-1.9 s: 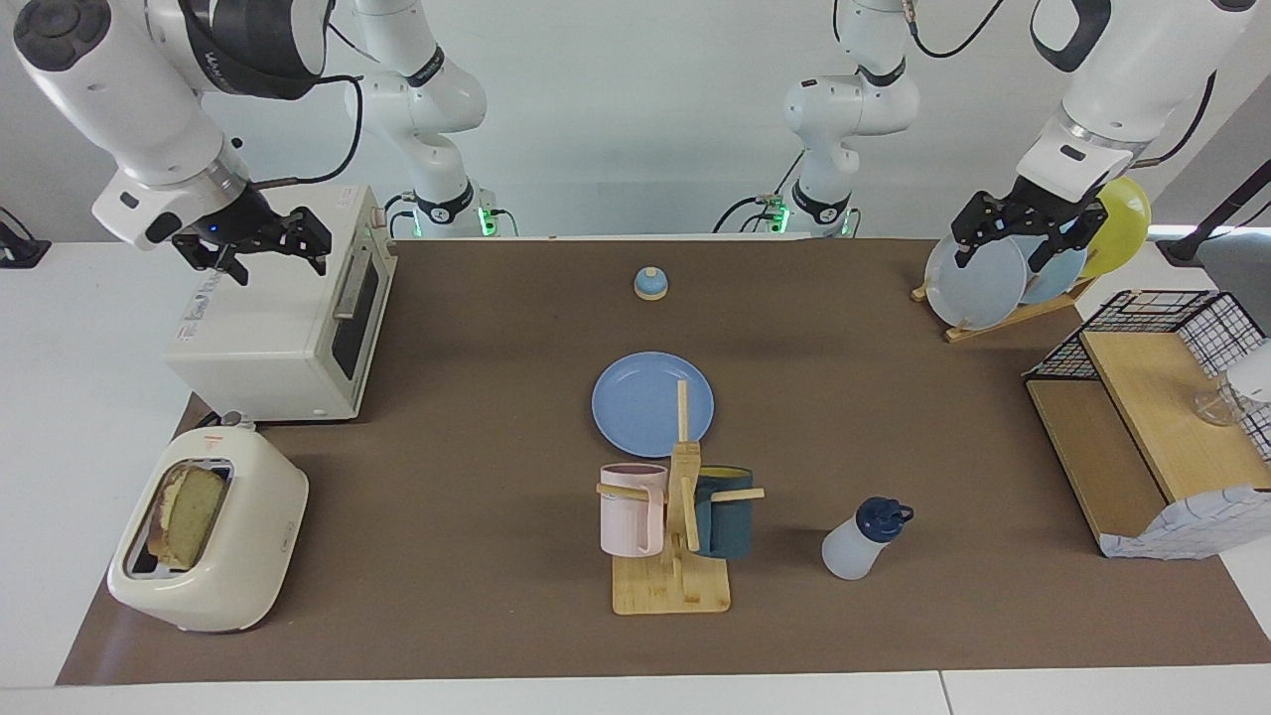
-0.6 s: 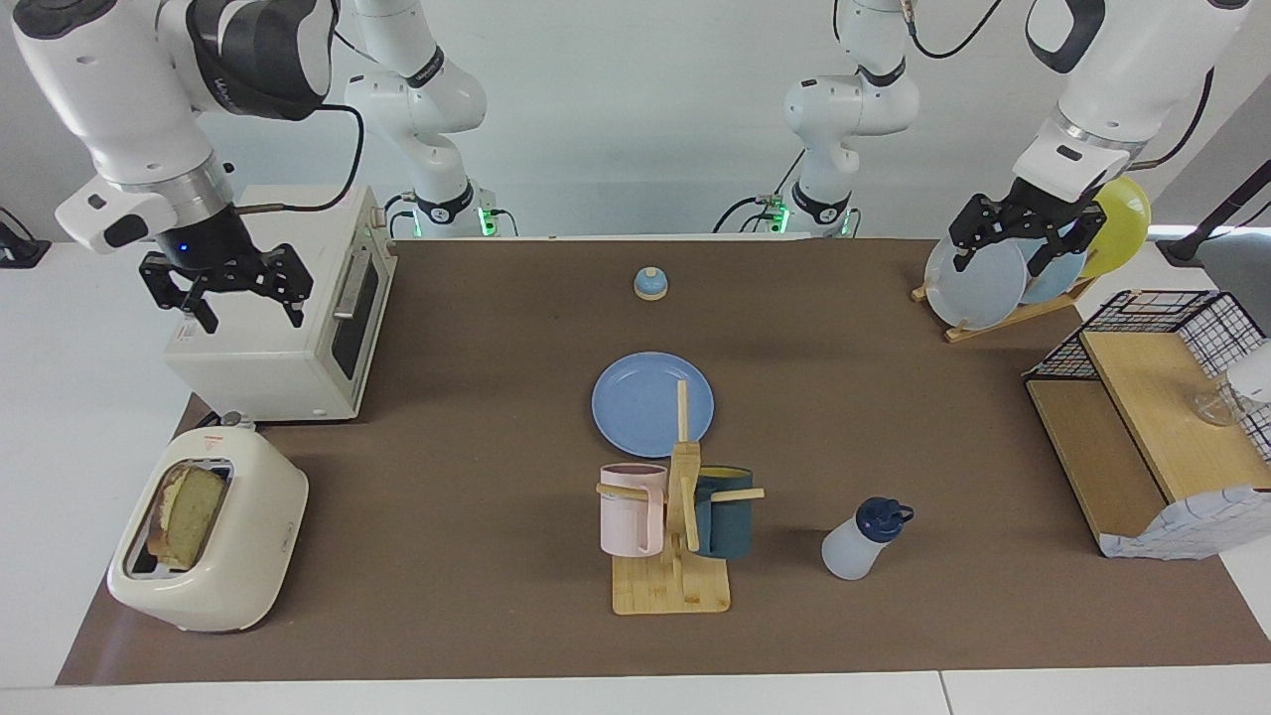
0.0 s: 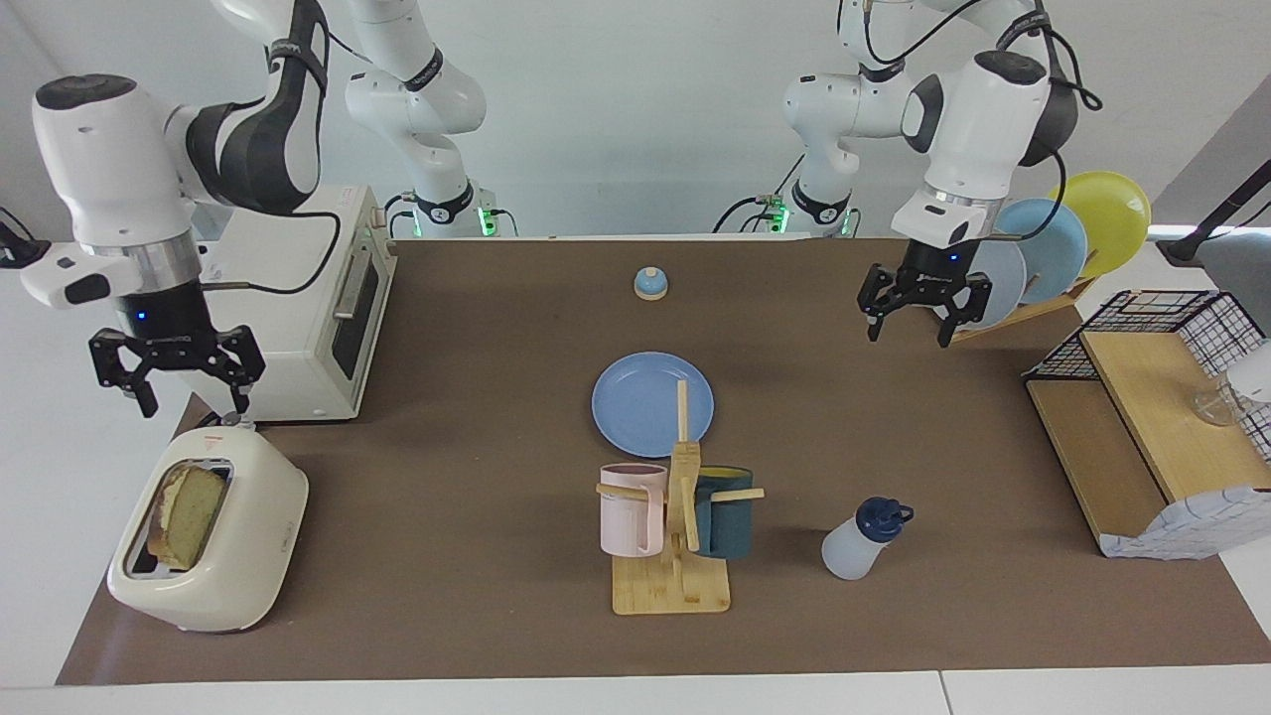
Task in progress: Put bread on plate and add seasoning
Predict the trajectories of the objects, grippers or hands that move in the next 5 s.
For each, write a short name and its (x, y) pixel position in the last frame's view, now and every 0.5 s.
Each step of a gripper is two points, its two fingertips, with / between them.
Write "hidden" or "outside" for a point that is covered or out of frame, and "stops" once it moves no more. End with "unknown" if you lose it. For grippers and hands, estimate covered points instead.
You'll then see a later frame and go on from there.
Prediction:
slice of bread: (187, 516) (187, 516) (185, 516) (210, 497) (344, 415) (487, 367) (603, 378) (664, 386) (658, 387) (648, 388) (636, 397)
robot's left gripper: (879, 337)/(944, 342) (836, 402)/(895, 407) (805, 457)/(860, 462) (816, 486)/(874, 486) (818, 508)/(878, 508) (826, 523)/(887, 521) (829, 534)/(891, 533) (832, 544)/(895, 542) (830, 546)/(892, 544) (836, 551)/(886, 549) (865, 560)/(901, 557)
robot's right gripper: (154, 413)/(240, 410) (140, 482)/(221, 479) (159, 493)/(192, 492) (176, 476)/(186, 475) (292, 381)/(299, 381) (489, 337)/(495, 336) (619, 363)/(624, 362) (657, 365)/(661, 364) (648, 364)/(653, 363) (616, 370)/(653, 361) (575, 367)/(633, 356)

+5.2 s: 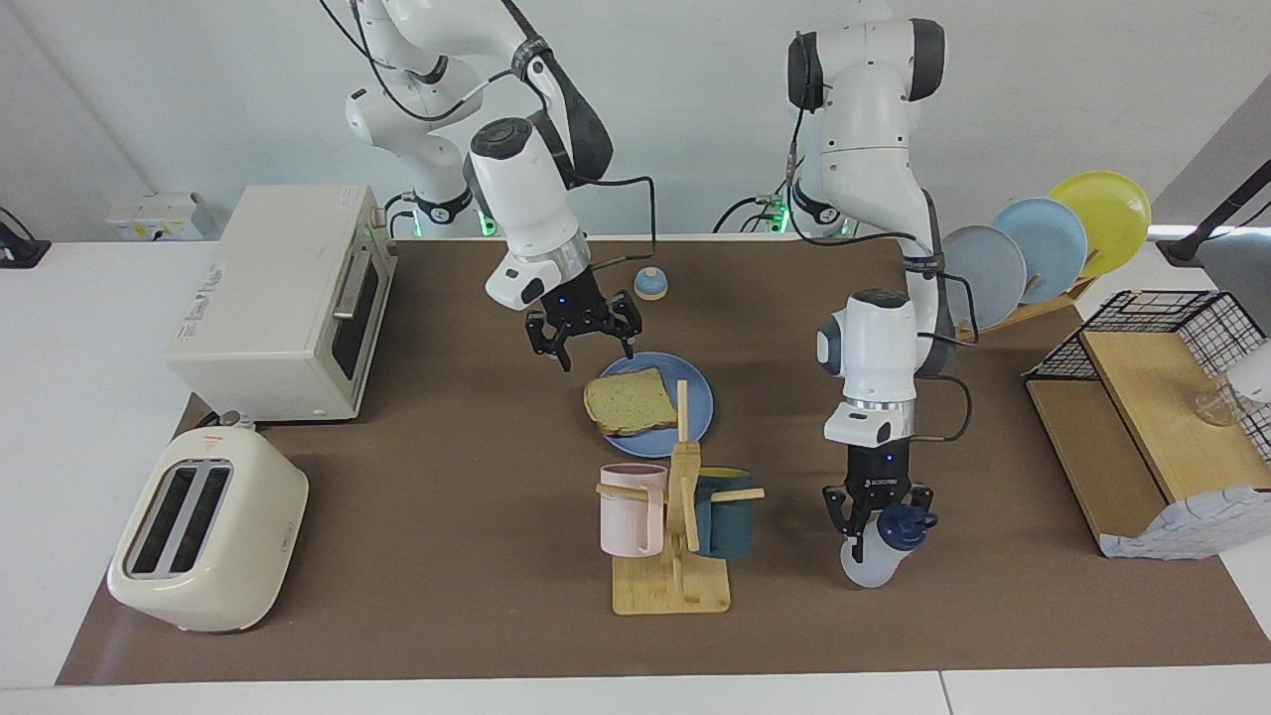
seasoning bottle with blue cap: (882, 546) (886, 496) (857, 385) (782, 316) (755, 295) stops
robot's left gripper: (864, 558)/(896, 556) (861, 471)/(896, 482) (844, 362)/(866, 384) (770, 307)/(780, 331) (753, 291)/(760, 315) stops
robot's right gripper: (572, 369)/(629, 357) (573, 339)/(631, 326) (587, 298)/(645, 282) (626, 253)/(681, 234) (671, 230)/(701, 218) (694, 256)/(718, 247) (698, 254)/(719, 247) stops

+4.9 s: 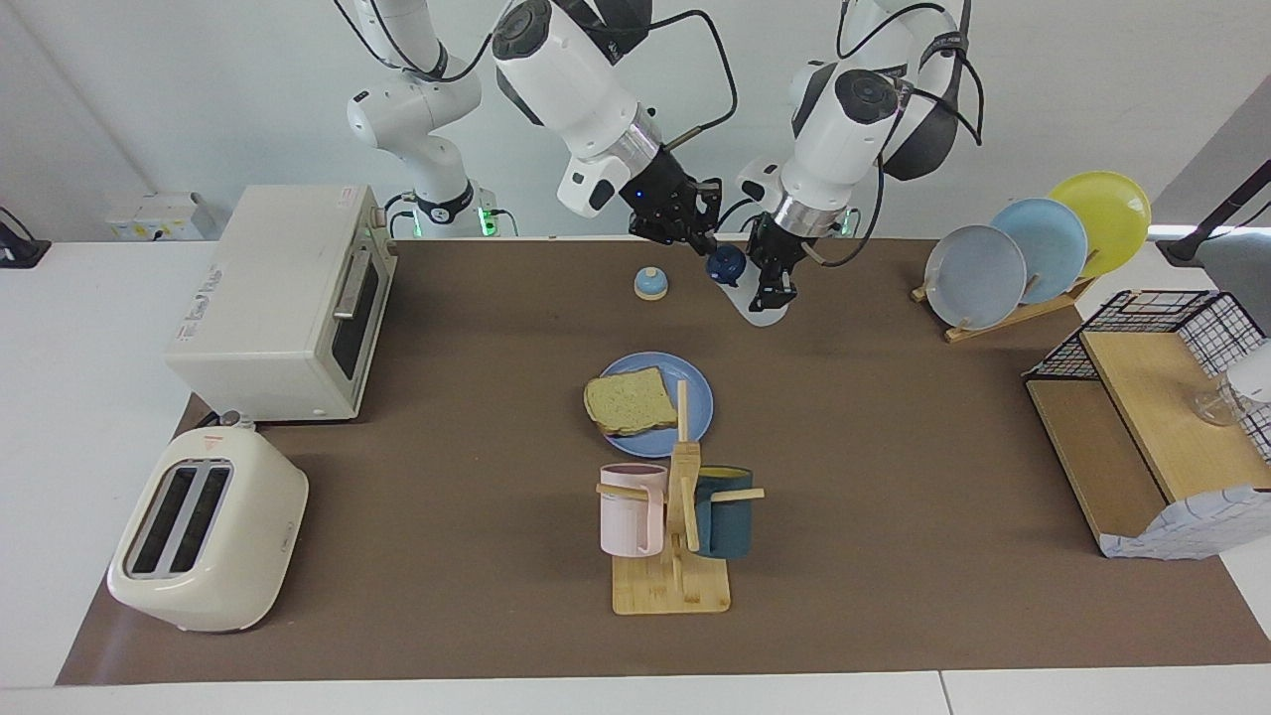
seasoning bottle with blue cap: (751, 286) (753, 288) (755, 290) (754, 289) (753, 288) (747, 298) (739, 310) (723, 331) (719, 337) (721, 353) (718, 350)
robot's left gripper: (750, 287)/(757, 310) (751, 287)/(759, 310) (753, 288)/(761, 311) (748, 285)/(756, 308) (759, 290)/(767, 313) (770, 301)/(780, 321) (749, 310)/(758, 329) (746, 324)/(751, 342) (747, 330)/(749, 344) (743, 354)/(740, 366) (756, 344)/(750, 355)
robot's right gripper: (706, 252)/(713, 249) (711, 258)/(718, 255) (711, 261)/(718, 259) (702, 270)/(707, 269) (657, 288)/(698, 275) (478, 312)/(544, 302) (345, 285)/(415, 286) (320, 287)/(390, 285) (311, 282)/(381, 280) stops

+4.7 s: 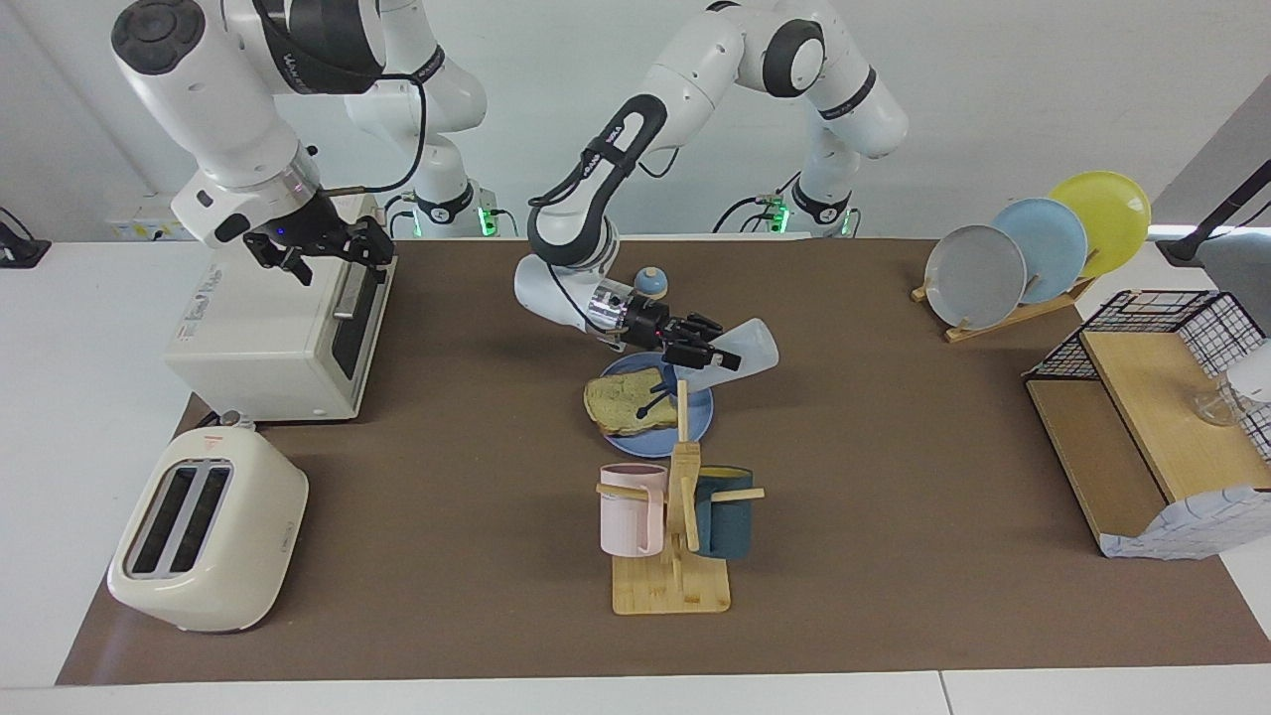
seasoning bottle with blue cap: (723, 357) (713, 343) (710, 334) (725, 341) (739, 349) (743, 354) (772, 368) (791, 365) (814, 376) (816, 424) (847, 457)
robot's left gripper: (749, 352)/(744, 364) (755, 342)/(748, 353) (730, 326)/(721, 337) (785, 352)/(779, 366) (751, 339)/(740, 351) (770, 349)/(762, 362) (789, 364)/(786, 377) (815, 355)/(830, 365) (827, 379)/(856, 387) (803, 443)/(837, 446) (831, 472)/(864, 474)
robot's right gripper: (311, 281)/(380, 279) (309, 279)/(378, 278) (308, 278)/(377, 276) (307, 276)/(377, 275) (305, 276)/(374, 275) (284, 279)/(354, 278) stops

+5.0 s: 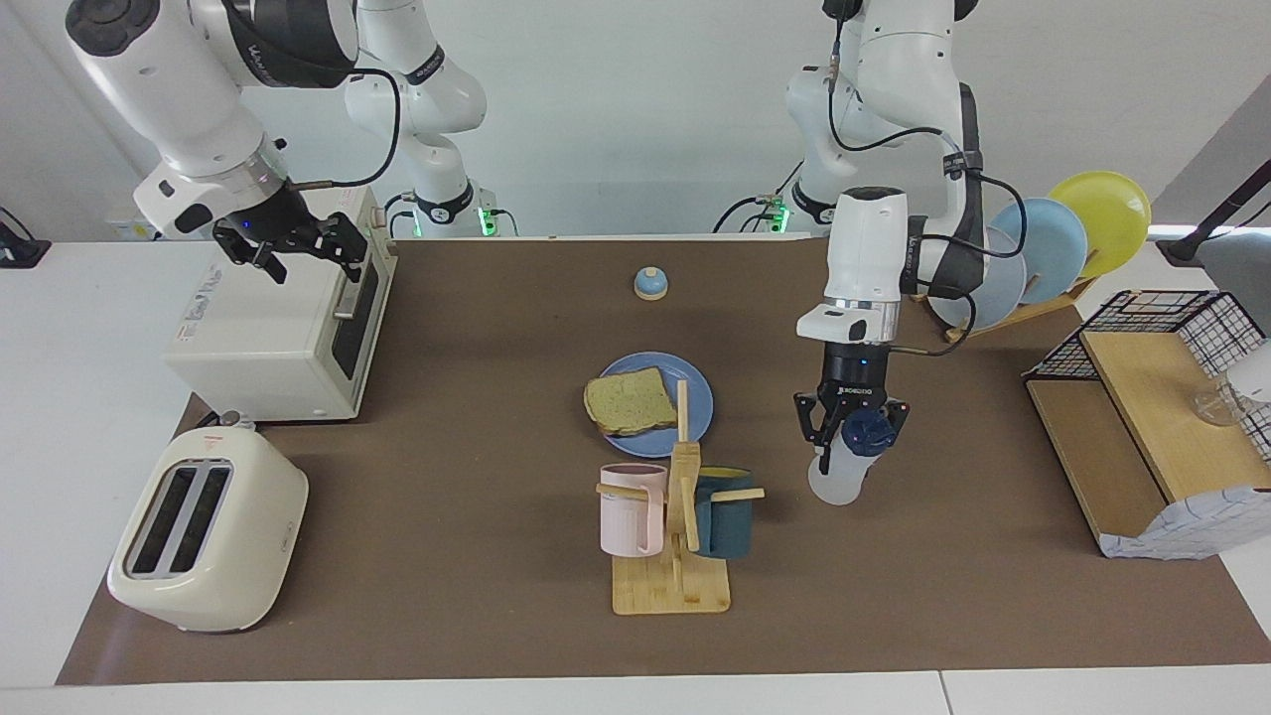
seasoning bottle with blue cap: (848, 459) (852, 489) (856, 516) stops
robot's left gripper: (831, 473)/(865, 475) (836, 503)/(868, 506) (840, 527)/(872, 530) (839, 529)/(870, 532) (834, 525)/(888, 529) (838, 518)/(901, 522) (792, 455)/(852, 459) (758, 416)/(818, 418) (795, 344)/(862, 351) (941, 290)/(1013, 303) (974, 281)/(1046, 293)

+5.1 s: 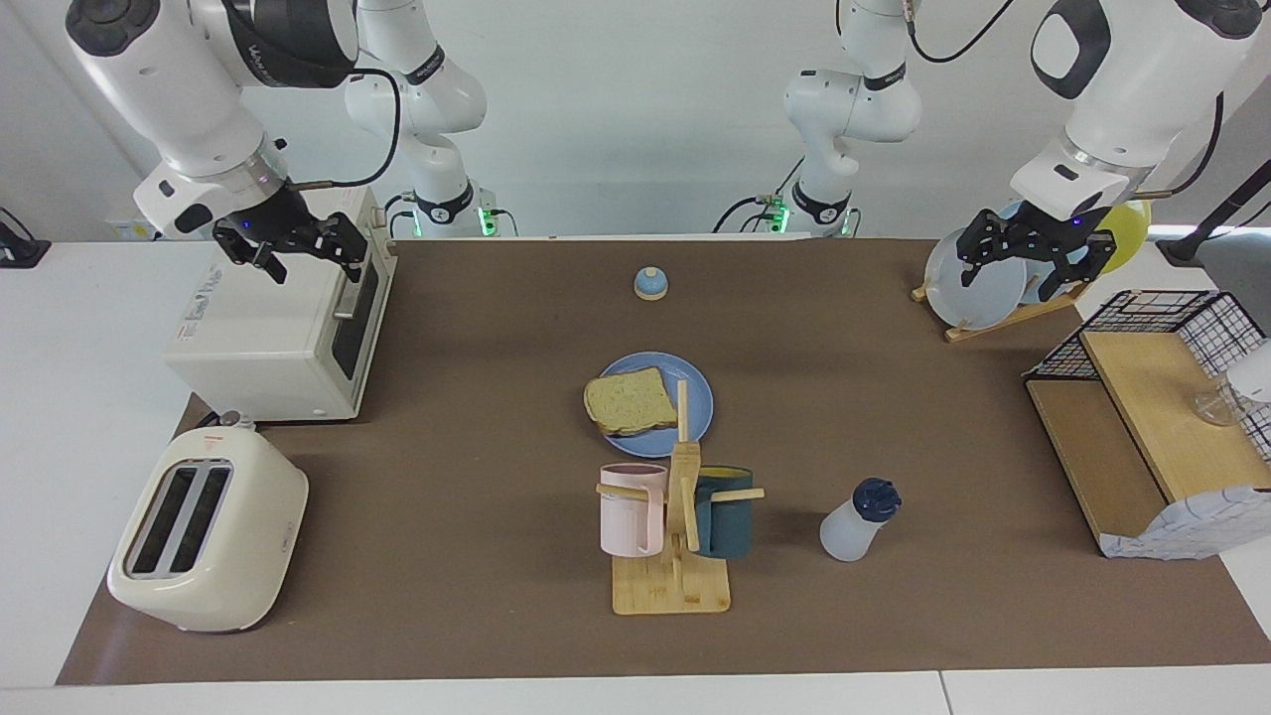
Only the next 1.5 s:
robot's left gripper: (972, 281)/(1044, 293) (979, 274)/(1051, 282) (968, 256)/(1038, 260) (970, 256)/(1039, 257)

